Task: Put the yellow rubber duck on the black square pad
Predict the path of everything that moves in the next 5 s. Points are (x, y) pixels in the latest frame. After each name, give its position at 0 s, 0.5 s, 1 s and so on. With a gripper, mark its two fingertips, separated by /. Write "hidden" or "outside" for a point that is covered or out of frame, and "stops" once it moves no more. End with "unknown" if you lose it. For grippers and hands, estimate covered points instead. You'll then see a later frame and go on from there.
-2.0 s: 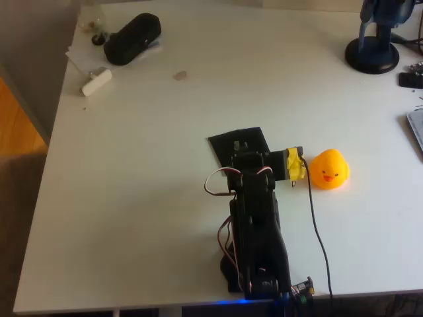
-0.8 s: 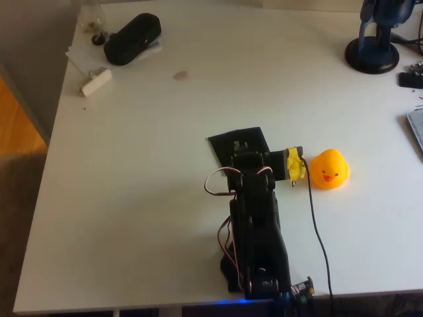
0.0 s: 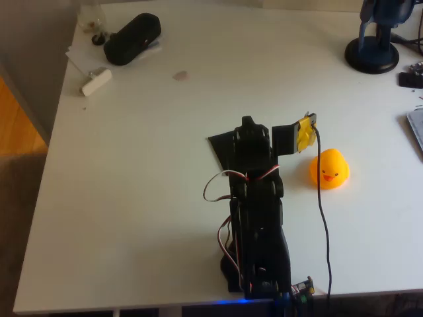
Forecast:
gripper: (248, 123)/(248, 121) (248, 123)/(248, 121) (292, 124)/(292, 121) (326, 137)/(326, 135) (349, 164)/(350, 162) (342, 173)/(343, 171) (343, 174)/(355, 147) (353, 166)/(366, 137) (353, 169)/(366, 143) (328, 172)/(337, 147) (332, 176)/(342, 151)

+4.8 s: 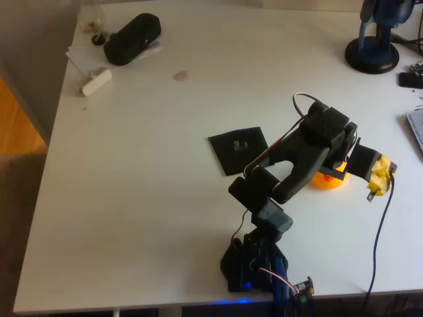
yellow rubber duck: (329, 169) (329, 169) (328, 169) (325, 170) (323, 170) (323, 170) (324, 170) (322, 175) (322, 176) (324, 173) (306, 158)
gripper: (329, 173)/(339, 148) (328, 185)/(338, 163) (324, 185)/(334, 162) (320, 184)/(328, 162) (317, 183)/(325, 160) (317, 183)/(325, 160) (319, 185)/(328, 162) (321, 186)/(328, 168) (321, 186)/(326, 173) (322, 183)/(327, 170) (334, 169)/(339, 155)

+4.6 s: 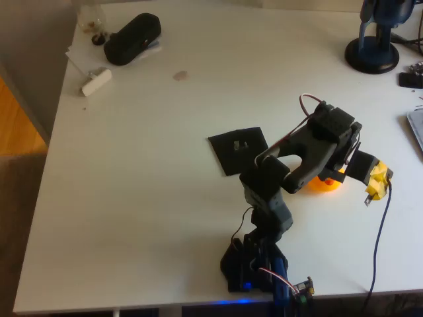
yellow rubber duck: (325, 172) (302, 154) (279, 137) (256, 128) (246, 140) (242, 145) (245, 144) stops
gripper: (325, 180)/(330, 167) (336, 165)/(341, 151) (310, 132)/(312, 118) (254, 131)/(254, 117) (247, 149)/(246, 136) (247, 150)/(246, 138) (251, 144)/(250, 131) (250, 148)/(250, 135) (250, 149)/(249, 126) (252, 125)/(251, 98) (254, 120)/(253, 108)

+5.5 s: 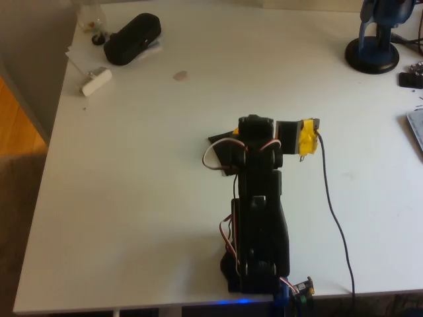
gripper: (253, 133)/(253, 126) (252, 150)/(252, 144) (251, 148)/(252, 142) (251, 150)/(252, 144) (251, 155)/(251, 149) stops

